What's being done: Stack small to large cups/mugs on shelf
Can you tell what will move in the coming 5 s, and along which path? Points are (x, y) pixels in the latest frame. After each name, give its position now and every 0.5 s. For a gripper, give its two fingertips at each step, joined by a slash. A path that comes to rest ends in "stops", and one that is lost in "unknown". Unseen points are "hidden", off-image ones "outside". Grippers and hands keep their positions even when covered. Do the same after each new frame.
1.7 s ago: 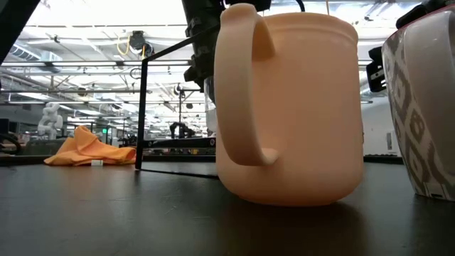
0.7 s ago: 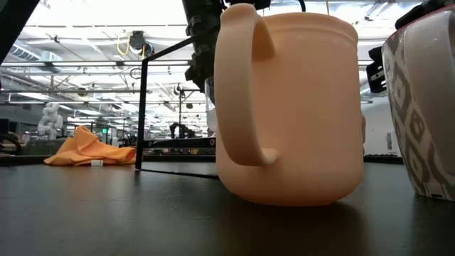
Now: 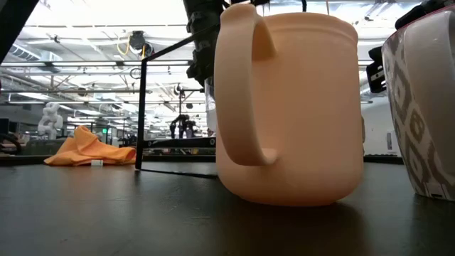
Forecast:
left gripper: (238, 92)/(227, 96) (239, 69)/(227, 74) (239, 57)/(227, 63) outside outside outside outside outside outside outside outside

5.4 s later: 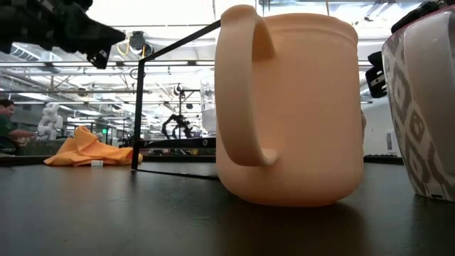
left gripper: (125, 35)/(123, 39) (119, 52)/(117, 57) (118, 62)/(116, 67) (118, 68)/(116, 72) (117, 70)/(115, 75) (116, 72)/(114, 77) (115, 77)/(113, 81) stops
right gripper: (368, 56)/(369, 60) (368, 56)/(369, 60) (368, 56)/(369, 60) (368, 57)/(369, 61) (368, 58)/(369, 62) (367, 49)/(368, 54) (366, 34)/(368, 39) (361, 13)/(363, 18) (354, 9)/(357, 14) outside outside

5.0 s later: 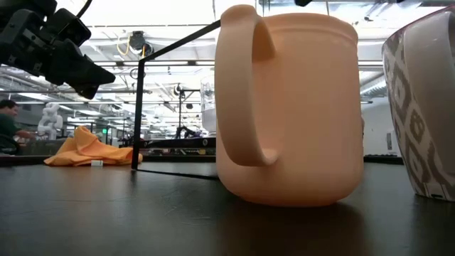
right gripper: outside outside outside outside outside outside outside outside (297, 30)/(283, 37) (293, 35)/(280, 42) (289, 47)/(279, 54)

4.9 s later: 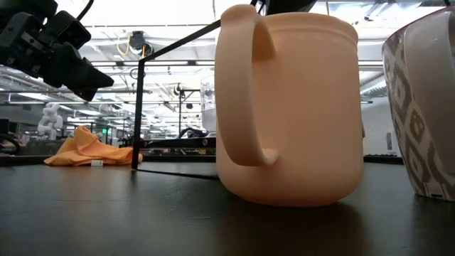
peach plastic mug: (289, 109) (289, 109) (289, 109) (289, 109) (289, 109) (289, 106) (300, 108) (324, 92) (324, 85) (318, 60) (320, 50)
right gripper: (290, 44)/(279, 51) (287, 58)/(279, 65) (288, 70)/(279, 77) (288, 82)/(280, 89) (289, 88)/(281, 95) (289, 88)/(284, 92) (294, 89)/(290, 92) (305, 79)/(300, 82) (304, 75)/(299, 78) (304, 51)/(300, 54) (307, 42)/(302, 45)

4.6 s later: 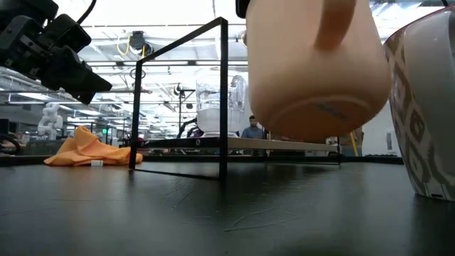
peach plastic mug: (317, 54) (320, 50) (324, 45) (322, 41) (318, 36) (315, 32) (309, 27) (312, 32) (320, 47) (324, 57) (315, 71)
right gripper: (304, 46)/(300, 48) (307, 41)/(303, 44) (310, 36)/(306, 39) (310, 31)/(306, 33) (310, 24)/(306, 27) (309, 18)/(305, 21) (305, 13)/(301, 16) (307, 20)/(303, 23) (311, 35)/(307, 38) (313, 46)/(308, 48) (306, 60)/(302, 63)

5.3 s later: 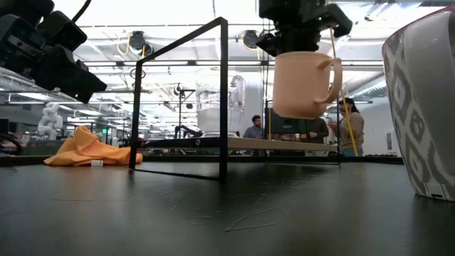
peach plastic mug: (305, 85) (291, 88) (286, 91) (282, 94) (277, 97) (276, 99) (275, 101) (275, 102) (277, 104) (280, 107) (283, 111)
right gripper: (298, 75)/(294, 78) (287, 80)/(283, 82) (284, 82)/(279, 84) (280, 85)/(276, 87) (277, 88)/(272, 90) (275, 90)/(271, 91) (274, 91)/(270, 93) (274, 92)/(270, 94) (275, 94)/(271, 95) (277, 98)/(273, 99) (279, 102)/(274, 103)

